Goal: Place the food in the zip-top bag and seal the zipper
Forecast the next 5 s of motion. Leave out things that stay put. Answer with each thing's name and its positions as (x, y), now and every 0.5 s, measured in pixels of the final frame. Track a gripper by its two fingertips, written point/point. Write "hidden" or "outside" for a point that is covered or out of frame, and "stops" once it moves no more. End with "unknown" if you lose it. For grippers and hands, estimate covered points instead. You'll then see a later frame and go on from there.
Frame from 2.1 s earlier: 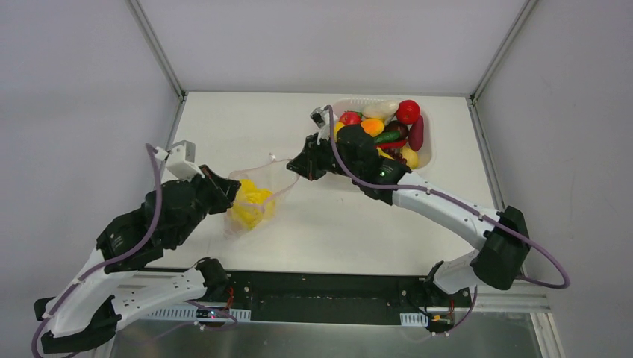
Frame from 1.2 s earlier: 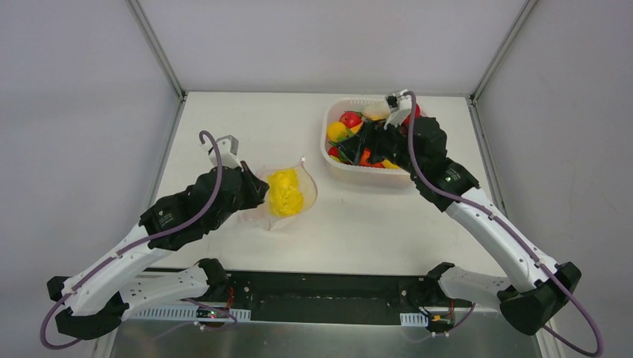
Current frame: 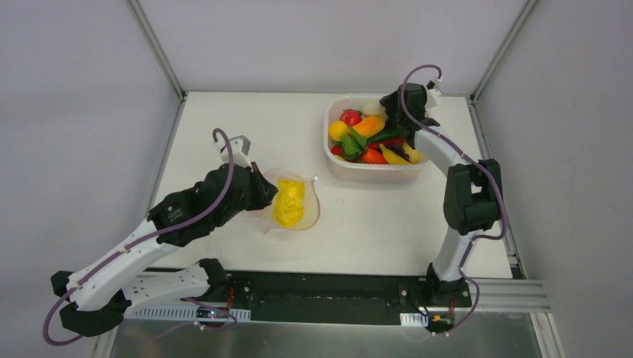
white radish with green leaves: (377, 109) (377, 111) (370, 120) (363, 129) (347, 157) (326, 186) (311, 194) (306, 192) (301, 195) (284, 210) (278, 213)
robot's left gripper: (277, 187)/(277, 187) (278, 187)/(279, 187) (281, 188)/(281, 188) (282, 189)/(282, 189) (283, 188)/(284, 188) (290, 187)/(290, 187) (304, 184)/(304, 184) (304, 179)/(304, 179) (297, 179)/(298, 179) (298, 180)/(298, 180) (284, 173)/(284, 173)
robot's right gripper: (386, 98)/(393, 110) (386, 103)/(392, 112) (398, 92)/(405, 99) (388, 107)/(395, 112) (364, 149)/(369, 149) (336, 182)/(341, 178) (318, 190)/(327, 186) (317, 184)/(324, 182) (311, 188)/(317, 186) (296, 202)/(302, 195) (292, 203)/(298, 185)

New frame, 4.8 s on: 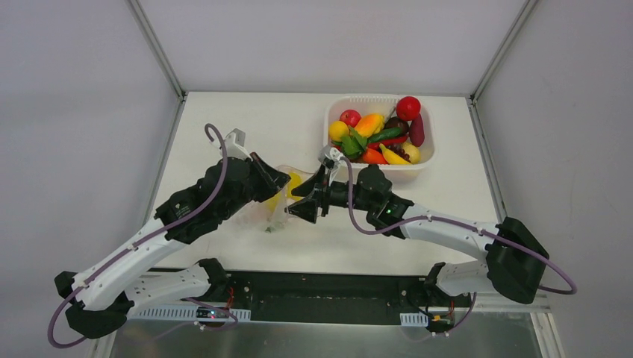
clear zip-top bag: (278, 199) (276, 198) (274, 197) (273, 197) (261, 195) (249, 192) (261, 197) (265, 199) stops
yellow banana bunch: (287, 194) (285, 192) (281, 191) (278, 192) (263, 189) (247, 187) (263, 188) (268, 190) stops
white radish with green leaves: (280, 213) (276, 215) (273, 215) (270, 216) (255, 220) (239, 225) (251, 228) stops
red tomato: (408, 109) (408, 109) (408, 109) (408, 109) (408, 109) (408, 109) (408, 109) (408, 109) (408, 109) (408, 110) (418, 126)
robot's left gripper: (289, 175)/(290, 175) (280, 173)/(280, 173) (276, 175)/(276, 175) (273, 175)/(273, 175) (241, 167)/(242, 167) (228, 171)/(228, 170) (246, 179)/(247, 178) (257, 177)/(257, 177) stops
robot's right gripper: (285, 208)/(291, 192) (300, 195)/(303, 188) (305, 191)/(312, 181) (309, 190)/(318, 188) (293, 167)/(293, 167) (277, 163)/(280, 162) (315, 156)/(333, 151) (373, 106)/(397, 112) (390, 106)/(411, 115) (367, 146)/(388, 150) (346, 171)/(366, 169)

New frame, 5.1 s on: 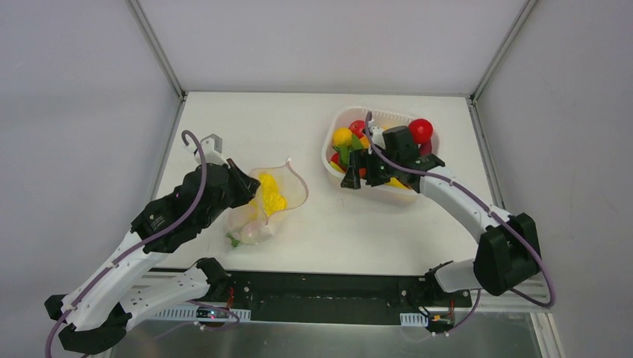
clear zip-top bag: (263, 202) (266, 205) (270, 209) stops
yellow banana bunch: (268, 195) (271, 198) (276, 202) (283, 206) (285, 207) (283, 206) stops
red tomato: (420, 131) hidden hidden (423, 150) (421, 151) (419, 150) (407, 148) (390, 145) (354, 165) (304, 199) (284, 206)
orange-yellow mango: (374, 138) (378, 153) stops
white basket of toy produce: (381, 153) (383, 168) stops
robot's left gripper: (259, 180)/(259, 180) (264, 183)/(264, 182) (275, 189)/(276, 189) (267, 189)/(267, 189) (269, 189)/(269, 189) (271, 189)/(271, 189) stops
robot's right gripper: (342, 184)/(362, 180) (347, 198)/(365, 191) (383, 154)/(412, 159) (411, 143)/(439, 155) (419, 141)/(440, 154) (411, 141)/(434, 155) (413, 143)/(430, 154) (397, 138)/(411, 146) (355, 165)/(362, 163) (303, 206)/(311, 196) (279, 214)/(293, 200)

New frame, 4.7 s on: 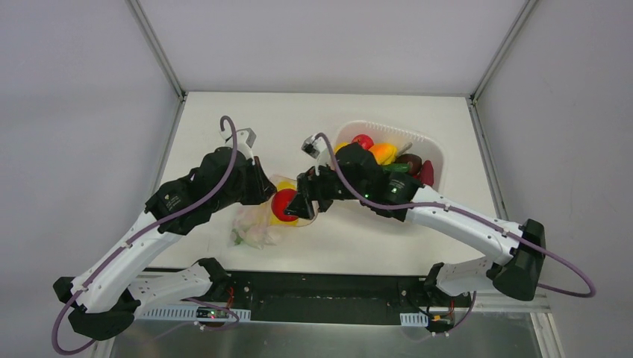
clear zip-top bag: (273, 212) (268, 211) (262, 210) (262, 209) (262, 206) (254, 196) (248, 205) (253, 208) (261, 209) stops
yellow banana bunch: (284, 204) (277, 203) (270, 202) (268, 200) (266, 198) (271, 194) (250, 198) (257, 200) (266, 201) stops
white radish with green leaves: (257, 235) (255, 236) (254, 237) (254, 237) (253, 237) (258, 226) (236, 237) (237, 238) (244, 236) stops
red tomato: (287, 205) (282, 207) (278, 209) (279, 208) (278, 210) (253, 216) (240, 224) (246, 225) (256, 224) stops
robot's left gripper: (278, 188)/(278, 188) (270, 187)/(270, 187) (257, 185)/(257, 185) (257, 181)/(257, 181) (259, 181)/(260, 181) (221, 184)/(221, 184) (231, 185)/(231, 185) (247, 185)/(248, 185) (263, 185)/(263, 185) stops
robot's right gripper: (286, 210)/(298, 198) (278, 213)/(290, 198) (268, 217)/(281, 199) (307, 194)/(321, 179) (292, 194)/(292, 194) (264, 181)/(264, 181) (272, 183)/(281, 179) (333, 150)/(355, 145) (386, 138)/(405, 150) (385, 135)/(397, 150) (378, 140)/(390, 155)

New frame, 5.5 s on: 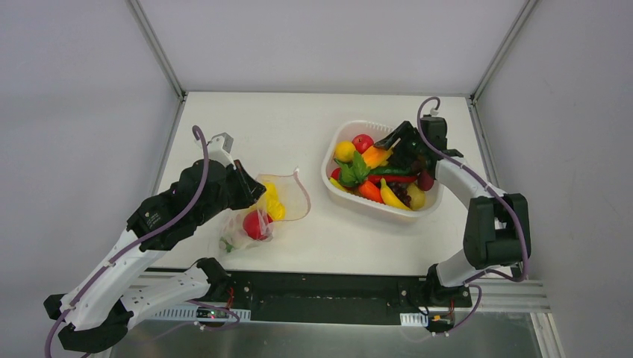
orange-yellow mango: (377, 155) (379, 155) (391, 147) (384, 141) (347, 161) (303, 191) (289, 202) stops
robot's right gripper: (376, 145)/(386, 157) (380, 144)/(389, 154) (403, 135)/(412, 144) (393, 125)/(402, 133) (347, 149)/(355, 152) (301, 181)/(312, 175) (291, 200)/(308, 183) (301, 186)/(322, 170) (378, 135)/(400, 139) (390, 148)/(408, 157) (396, 153)/(405, 157)

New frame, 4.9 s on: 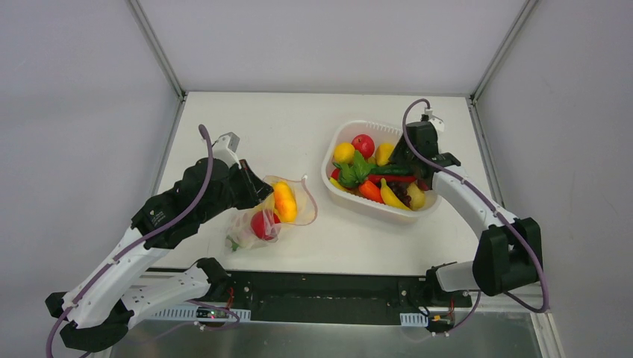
clear zip-top bag: (270, 211) (269, 211) (268, 211) (268, 212) (268, 212) (269, 212) (274, 212) (279, 212) (284, 213) stops
yellow banana bunch: (275, 202) (275, 203) (275, 203) (275, 204) (275, 204) (276, 204) (280, 204) (284, 204) (289, 205) (294, 206) (296, 206)
white radish with green leaves: (249, 236) (248, 236) (247, 236) (246, 236) (246, 236) (247, 236) (252, 236) (257, 236) (261, 236) (265, 237) (267, 237)
red tomato: (266, 225) (266, 225) (265, 225) (265, 225) (265, 225) (266, 225) (271, 225) (275, 225) (279, 225) stops
orange-yellow mango: (285, 202) (285, 203) (285, 203) (285, 204) (286, 205) (287, 205) (291, 204) (295, 204) (300, 205) (304, 206) (306, 206)
white garlic bulb: hidden hidden (401, 155) (397, 159) (388, 166) (373, 174) (361, 178) (348, 182) (328, 195) (312, 203) (307, 203)
robot's left gripper: (274, 187)/(274, 187) (273, 188)/(273, 188) (275, 189)/(275, 189) (276, 189)/(277, 189) (276, 189)/(277, 189) (279, 188)/(279, 188) (280, 189)/(281, 189) (284, 187)/(284, 187) (290, 189)/(290, 189) stops
robot's right gripper: (394, 154)/(406, 160) (406, 145)/(413, 148) (403, 147)/(404, 148) (402, 152)/(403, 153) (384, 160)/(385, 160) (375, 168)/(377, 168) (372, 166)/(373, 166) (352, 174)/(353, 174) (329, 193)/(329, 193) (306, 203)/(306, 202) (302, 205)/(309, 195)

